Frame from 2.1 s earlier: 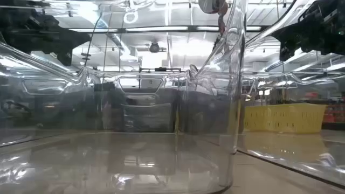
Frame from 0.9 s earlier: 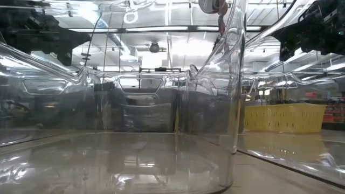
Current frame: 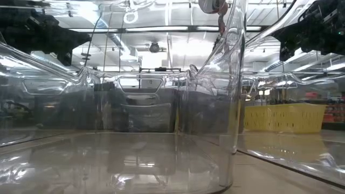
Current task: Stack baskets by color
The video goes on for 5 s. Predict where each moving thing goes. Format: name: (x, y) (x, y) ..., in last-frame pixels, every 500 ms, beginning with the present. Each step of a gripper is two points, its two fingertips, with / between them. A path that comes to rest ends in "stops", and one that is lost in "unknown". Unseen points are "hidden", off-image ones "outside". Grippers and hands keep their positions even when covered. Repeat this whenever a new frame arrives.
robot's right gripper: (269, 30)/(268, 31) (269, 30)/(268, 31) (269, 23)/(268, 24) (268, 17)/(268, 18) (255, 40)/(256, 41) (254, 63)/(254, 63) (247, 63)/(247, 63) (229, 71)/(227, 74) (215, 82)/(214, 86) (215, 95)/(213, 98) (223, 112)/(221, 113)

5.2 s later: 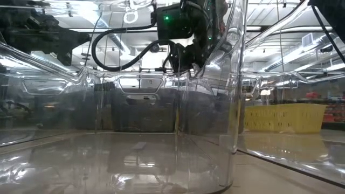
smoky gray plastic bin: (211, 112) (212, 110) (208, 94) (189, 68) (157, 53) (147, 56) (152, 70) (158, 81) (169, 88) (170, 100) (170, 100)
smoky gray plastic bin: (144, 110) (144, 110) (144, 110) (144, 110) (144, 110) (145, 110) (147, 110) (153, 110) (167, 110) stops
robot's right gripper: (221, 112)/(220, 113) (222, 113)/(222, 113) (220, 84)/(220, 84) (190, 60)/(190, 60) (155, 41)/(155, 41) (144, 48)/(144, 48) (155, 70)/(155, 70) (161, 78)/(161, 78) (176, 82)/(176, 82) (182, 80)/(183, 82) (178, 55)/(178, 60)

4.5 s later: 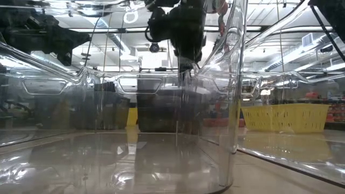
robot's left gripper: (90, 39)/(89, 38) (90, 39)/(89, 38) (90, 39)/(89, 38) (90, 37)/(89, 34) (90, 34)/(88, 32) (84, 24)/(83, 23) (78, 64)/(77, 59) (95, 67)/(96, 62) (107, 82)/(111, 79) (119, 91)/(125, 90) (112, 106)/(118, 108)
robot's right gripper: (182, 80)/(183, 82) (178, 55)/(178, 60) (174, 56)/(172, 59) (180, 42)/(181, 46) (197, 29)/(197, 35) (208, 25)/(206, 30) (209, 28)/(208, 33) (214, 41)/(213, 44) (228, 43)/(228, 46) (233, 36)/(232, 40) (234, 35)/(233, 39)

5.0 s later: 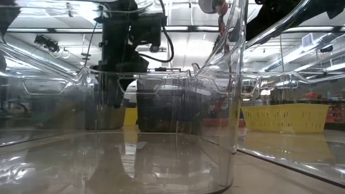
smoky gray plastic bin: (100, 110) (119, 85) (138, 61) (153, 54) (161, 72) (164, 86) (164, 91) stops
robot's left gripper: (112, 106)/(118, 108) (112, 106)/(112, 107) (110, 67)/(110, 67) (160, 35)/(160, 35) (159, 60)/(159, 60) (150, 72)/(149, 72) (148, 57)/(145, 56) (145, 55)/(143, 56) (127, 54)/(125, 54) (122, 59)/(121, 59) (123, 56)/(122, 56)
robot's right gripper: (234, 35)/(233, 39) (234, 35)/(233, 39) (234, 35)/(232, 39) (234, 33)/(232, 38) (243, 24)/(241, 29) (246, 24)/(243, 30) (251, 27)/(248, 33) (259, 52)/(257, 58) (292, 81)/(284, 83) (318, 94)/(303, 94) (326, 113)/(309, 111)

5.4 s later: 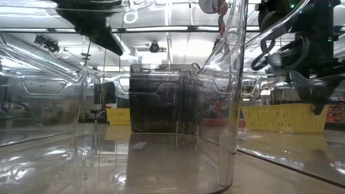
yellow slotted basket: (284, 118) (282, 116) (261, 98) (231, 72) (201, 61) (187, 59) (181, 67) (180, 71) (179, 69) (177, 68) (168, 73)
robot's left gripper: (121, 54)/(119, 52) (116, 50)/(114, 48) (128, 48)/(128, 46) (132, 46)/(133, 44) (151, 49)/(152, 49) (159, 42)/(161, 41) (167, 43)/(168, 43) (173, 63)/(173, 63) (167, 68)/(167, 69) (166, 69)/(166, 69) (156, 77)/(156, 77)
robot's right gripper: (317, 116)/(310, 115) (311, 115)/(310, 115) (282, 93)/(281, 93) (248, 62)/(247, 61) (222, 57)/(221, 56) (209, 57)/(208, 57) (201, 67)/(201, 67) (202, 70)/(201, 70) (199, 68)/(199, 68) (198, 67)/(196, 66) (201, 59)/(194, 54)

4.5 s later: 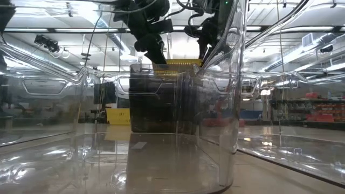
yellow slotted basket: (177, 68) (167, 73) (158, 77) (150, 81) (144, 86) (136, 91) (125, 99) (126, 101) (126, 103) (125, 113) (125, 113)
robot's left gripper: (166, 69)/(166, 69) (155, 78)/(155, 78) (141, 87)/(141, 87) (154, 80)/(154, 80) (153, 80)/(153, 80) (130, 84)/(130, 84) (118, 95)/(118, 95) (121, 100)/(121, 100) (122, 100)/(122, 101) (121, 87)/(121, 88) (131, 76)/(131, 75)
robot's right gripper: (198, 67)/(196, 66) (201, 57)/(195, 52) (221, 41)/(214, 38) (232, 47)/(225, 43) (233, 46)/(226, 42) (235, 46)/(228, 42) (233, 43)/(226, 39) (233, 42)/(225, 39) (233, 42)/(225, 39) (229, 50)/(222, 46) (208, 59)/(205, 54)

